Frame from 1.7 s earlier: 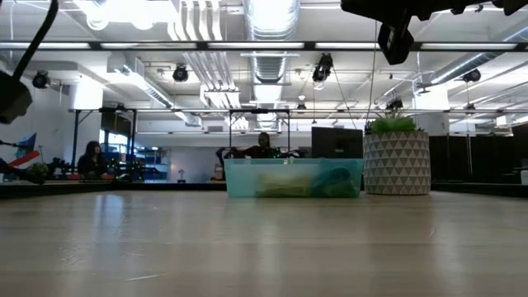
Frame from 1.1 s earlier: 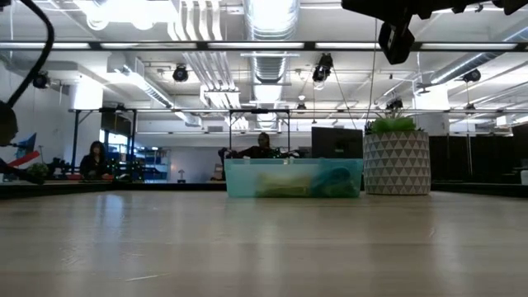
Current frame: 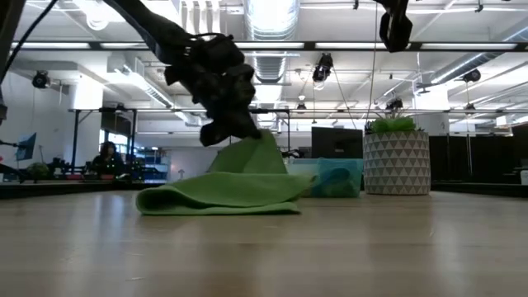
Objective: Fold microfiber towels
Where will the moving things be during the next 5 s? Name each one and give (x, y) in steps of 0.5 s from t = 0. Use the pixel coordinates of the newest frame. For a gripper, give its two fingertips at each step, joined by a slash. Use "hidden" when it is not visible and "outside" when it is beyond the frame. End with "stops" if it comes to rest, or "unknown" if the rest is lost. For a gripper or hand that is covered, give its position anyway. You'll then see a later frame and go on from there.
green microfiber towel: (231, 185) (230, 186) (229, 186) (229, 186) (228, 186) (233, 172) (248, 145) (270, 117) (280, 90) (277, 88) (292, 81)
robot's left gripper: (254, 141)/(255, 139) (236, 128)/(243, 108) (188, 141)/(183, 120) (162, 136)/(160, 109) (161, 127)/(161, 97) (190, 102)/(190, 66) (242, 31)/outside outside outside outside outside
robot's right gripper: outside outside (321, 55)/(321, 56) (320, 158)/(307, 149) (320, 204)/(306, 186) (283, 129)/(283, 129) (263, 15)/(263, 15) outside outside outside outside

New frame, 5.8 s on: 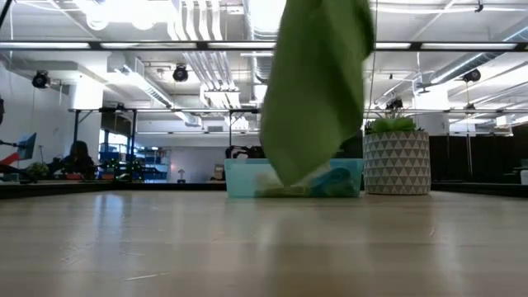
green microfiber towel: (316, 70) (343, 76) (295, 70) (318, 66) (299, 68) (296, 70) (293, 71) (286, 68) (264, 48) (256, 66) (263, 104)
robot's left gripper: outside outside outside (284, 25)/(300, 16) (254, 50)/(270, 44) (272, 64)/(286, 55) (288, 70)/(290, 69) (232, 44)/(232, 44) outside outside outside

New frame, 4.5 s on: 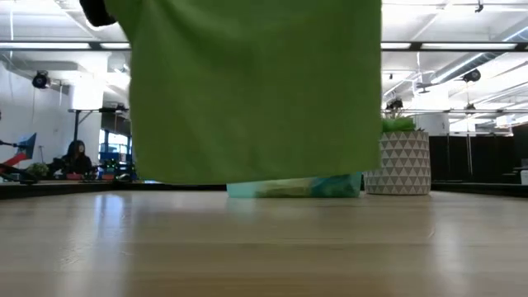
green microfiber towel: (256, 66) (263, 104) (269, 142) (271, 174) (269, 202) (271, 212) (272, 214) stops
robot's left gripper: outside outside outside (114, 128)/(114, 128) (145, 169)/(145, 169) (161, 148)/(166, 151) (117, 96)/(105, 79) outside outside outside outside
robot's right gripper: outside outside outside (450, 115)/(450, 115) (401, 156)/(401, 156) (371, 139)/(374, 139) (394, 64)/(389, 80) outside outside outside outside

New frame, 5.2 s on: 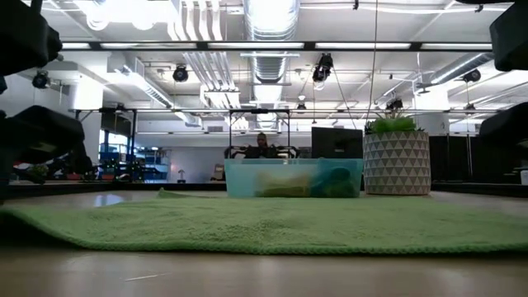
green microfiber towel: (272, 219) (272, 219) (272, 198) (272, 186) (276, 204) (283, 195) (287, 201) (291, 206) (297, 208) (305, 208) (309, 208)
robot's left gripper: outside outside outside outside (12, 119)/(12, 119) (77, 140)/(77, 140) (114, 150)/(114, 150) (133, 164)/(133, 164) (145, 180)/(145, 180) (161, 177)/(160, 178) (167, 141)/(163, 134)
robot's right gripper: outside outside outside outside outside outside (500, 161)/(500, 161) (500, 181)/(500, 181) (492, 189)/(492, 189) (494, 196)/(492, 196) (428, 105)/(424, 118)

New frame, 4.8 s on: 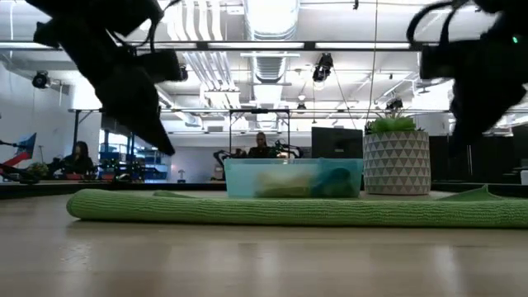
robot's left gripper: (171, 156)/(171, 156) (140, 133)/(120, 121) (98, 191)/(64, 186) (104, 162)/(94, 152) (97, 193)/(102, 181) (102, 233)/(115, 219) (123, 244)/(133, 234) (100, 240)/(107, 233) (98, 216)/(98, 204) (100, 215)/(101, 204) (75, 217)/(72, 206)
robot's right gripper: (451, 156)/(450, 158) (473, 70)/(447, 93) outside/(480, 151) (425, 84)/(406, 110) (431, 84)/(413, 115) (424, 69)/(409, 105) (419, 52)/(403, 91) (436, 66)/(417, 103) outside/(494, 156) outside outside

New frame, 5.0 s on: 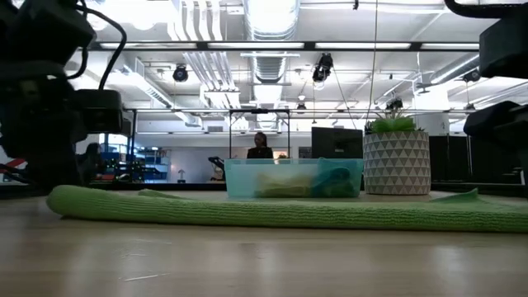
green microfiber towel: (304, 210) (304, 210) (304, 210) (306, 211) (307, 213) (309, 214) (311, 212) (312, 202) (312, 190) (314, 179) (319, 180)
robot's left gripper: (75, 217)/(72, 206) (88, 171)/(78, 149) (116, 163)/(78, 153) (92, 230)/(48, 246) (72, 233)/(47, 243) (61, 236)/(58, 237) (61, 223)/(59, 223) (43, 194)/(41, 194) (46, 165)/(44, 165) (81, 167)/(80, 167) (127, 162)/(126, 162)

